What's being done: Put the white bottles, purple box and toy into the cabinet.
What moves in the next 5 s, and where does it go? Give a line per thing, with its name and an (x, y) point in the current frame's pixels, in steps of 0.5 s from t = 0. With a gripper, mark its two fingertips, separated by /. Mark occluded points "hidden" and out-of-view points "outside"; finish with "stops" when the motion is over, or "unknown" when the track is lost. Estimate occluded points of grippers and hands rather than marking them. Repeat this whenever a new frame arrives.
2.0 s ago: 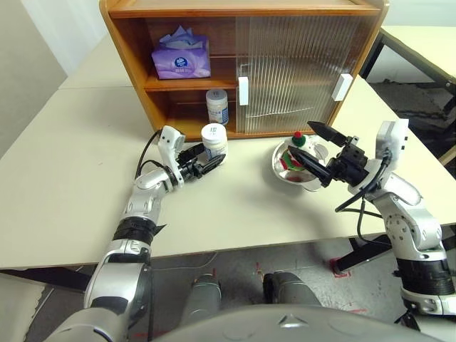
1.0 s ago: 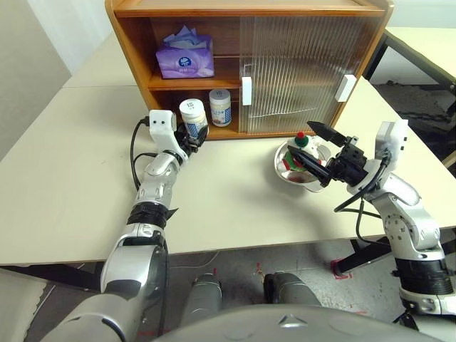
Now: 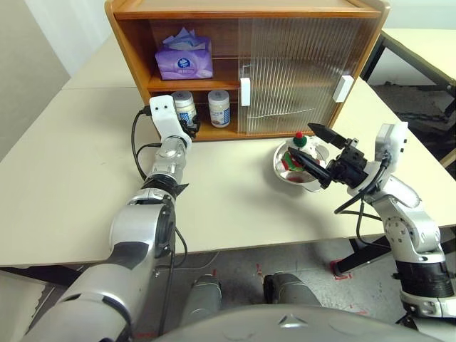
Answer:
ribbed clear sliding door: (291, 77) (291, 77) (291, 77) (291, 77) (291, 77) (291, 77) (291, 77) (291, 77) (286, 77) (272, 78) (247, 78)
left gripper: (175, 113)/(197, 115) (170, 113)/(201, 116) (166, 113)/(204, 116) (168, 117)/(206, 120) (195, 118)/(223, 120) (259, 113)/(264, 113) (261, 102)/(266, 103) (261, 93)/(265, 94) (247, 91)/(252, 92) (232, 91)/(236, 91) (208, 91)/(213, 91)

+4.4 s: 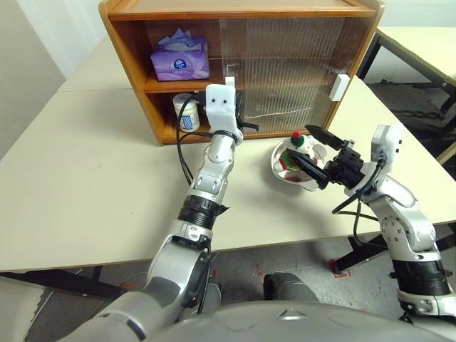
ribbed clear sliding door: (276, 78) (252, 78) (228, 78) (204, 78) (201, 78) (198, 78) stops
left gripper: (237, 90)/(241, 91) (213, 91)/(217, 91) (189, 91)/(194, 91) (166, 91)/(171, 91) (191, 92)/(197, 93) (216, 92)/(223, 95) (220, 107)/(237, 126) (222, 121)/(239, 145) (226, 126)/(242, 150) (226, 127)/(242, 153) (226, 128)/(242, 155)
right gripper: (286, 149)/(304, 125) (286, 149)/(304, 126) (286, 148)/(304, 126) (286, 148)/(304, 126) (285, 148)/(303, 126) (285, 148)/(303, 125) (286, 148)/(303, 126) (314, 127)/(327, 116) (354, 105)/(358, 101) (361, 98)/(364, 95) (358, 95)/(361, 93)

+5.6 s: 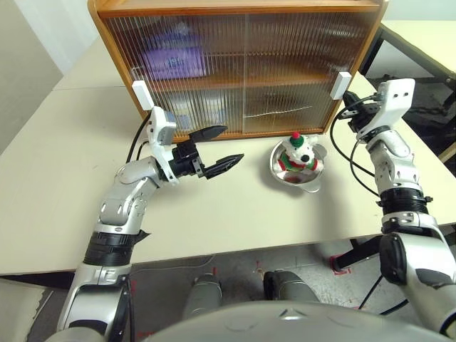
cracked ribbed clear sliding door: (296, 74) (284, 74) (267, 75) (261, 75) (261, 75) (261, 75) (247, 76) (219, 76) (209, 76) stops
left gripper: (228, 127)/(244, 154) (229, 128)/(246, 155) (230, 128)/(247, 155) (231, 129)/(247, 156) (232, 130)/(249, 157) (233, 132)/(250, 159) (233, 133)/(250, 160) (232, 133)/(250, 160) (232, 132)/(250, 159) (236, 130)/(254, 158) (237, 131)/(254, 160)
right gripper: (343, 93)/(346, 91) (331, 91)/(335, 89) (310, 90)/(314, 88) (294, 94)/(298, 92) (302, 91)/(306, 89) (310, 88)/(313, 86) (297, 84)/(300, 82) (268, 88)/(271, 86) (256, 89)/(259, 87) (293, 78)/(296, 76) (302, 108)/(314, 95)

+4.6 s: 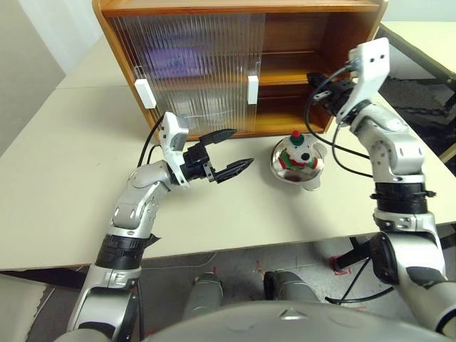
white Christmas plush bear: (301, 155) (301, 155) (301, 155) (301, 155) (300, 156) (297, 153) (304, 125) (316, 78) (318, 64) (314, 55) (310, 52)
right gripper: (306, 76)/(310, 73) (301, 116)/(315, 101) (294, 148)/(316, 124) (283, 150)/(302, 127) (281, 149)/(298, 131) (287, 138)/(294, 132) (295, 109)/(302, 104) (316, 56)/(322, 49) (321, 38)/(328, 32) (317, 30)/(324, 25) (312, 30)/(319, 24)

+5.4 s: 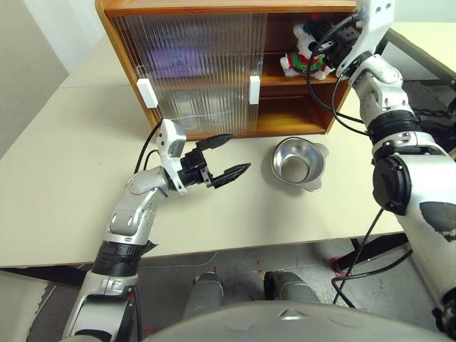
white Christmas plush bear: (307, 50) (307, 48) (307, 47) (308, 46) (314, 44) (317, 44) (317, 45) (313, 46) stops
left gripper: (234, 135)/(251, 163) (235, 134)/(253, 162) (235, 134)/(253, 162) (236, 135)/(254, 163) (238, 136)/(256, 165) (241, 137)/(259, 165) (243, 137)/(261, 165) (242, 138)/(260, 166) stops
right gripper: (306, 28)/(313, 22) (306, 25)/(313, 20) (306, 24)/(314, 19) (298, 31)/(328, 19) (299, 34)/(335, 21) (307, 42)/(344, 27) (310, 39)/(346, 23) (321, 73)/(355, 58) (341, 94)/(369, 88) (346, 106)/(356, 108) (346, 146)/(350, 125)

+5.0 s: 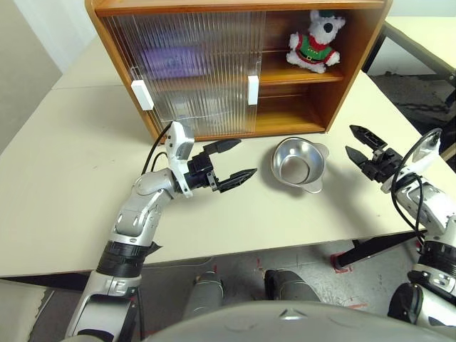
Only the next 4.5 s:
steel bowl: (299, 163) (299, 163) (299, 163) (299, 163) (299, 163) (302, 161) (304, 142) (302, 124) (300, 109) (293, 105)
right gripper: (346, 146)/(350, 125) (335, 160)/(338, 142) (331, 159)/(334, 139) (328, 158)/(328, 135) (326, 149)/(328, 146) (330, 145)/(331, 142) (333, 128)/(336, 125) (333, 115)/(336, 111) (331, 106)/(335, 102) (323, 104)/(328, 101)

